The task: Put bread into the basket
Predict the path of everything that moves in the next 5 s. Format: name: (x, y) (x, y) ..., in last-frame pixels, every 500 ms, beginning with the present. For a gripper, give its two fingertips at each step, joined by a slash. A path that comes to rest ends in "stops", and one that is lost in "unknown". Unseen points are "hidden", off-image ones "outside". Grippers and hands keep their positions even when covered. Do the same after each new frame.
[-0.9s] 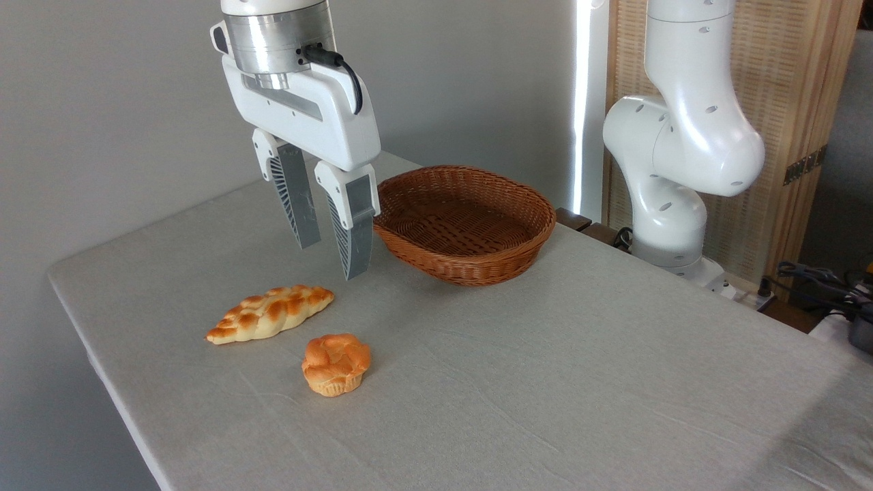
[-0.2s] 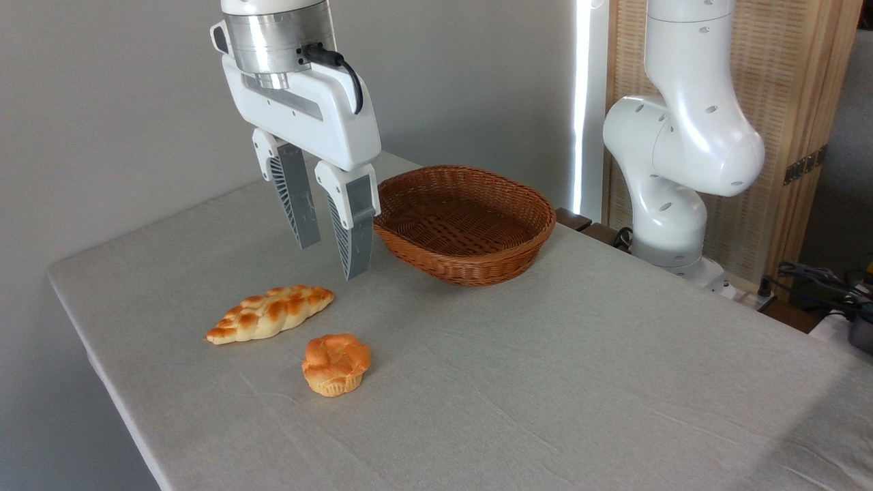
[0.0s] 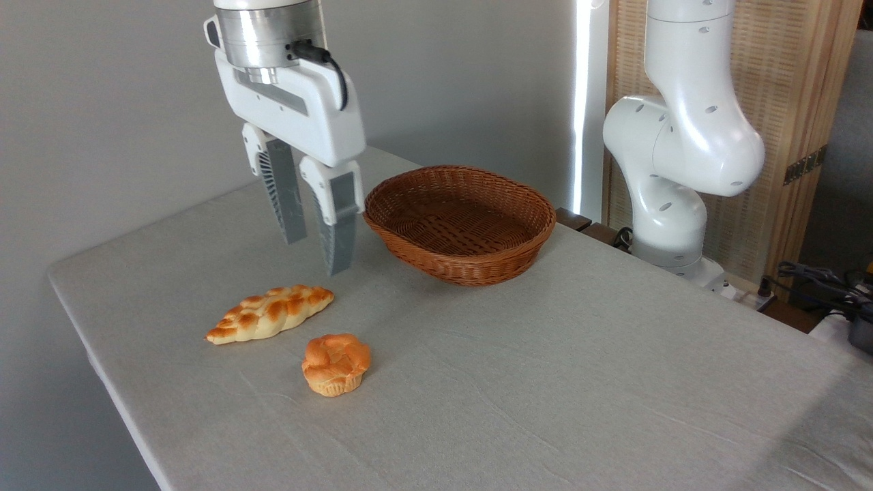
braided bread loaf: (270, 314) (270, 314) (270, 314) (270, 314) (270, 312) (270, 291) (329, 255) (387, 219) (439, 187) (436, 195) (453, 224)
robot gripper: (296, 240)/(338, 271) (272, 258)/(300, 294) (253, 286)/(276, 323) (250, 298)/(271, 331) (256, 302)/(270, 324) (258, 280)/(273, 300) (315, 247)/(331, 264) (373, 214)/(389, 227) (424, 185)/(440, 194) (418, 189)/(436, 201) (402, 185)/(435, 206)

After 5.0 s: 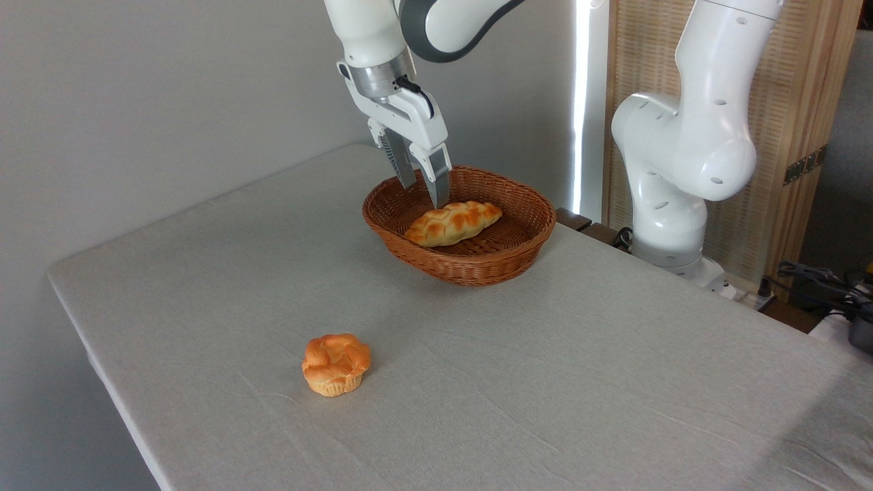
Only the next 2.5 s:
robot gripper: (409, 185)/(442, 206) (334, 182)/(370, 208) (277, 216)/(319, 247) (289, 230)/(337, 259) (295, 228)/(344, 258) (297, 229)/(345, 259)

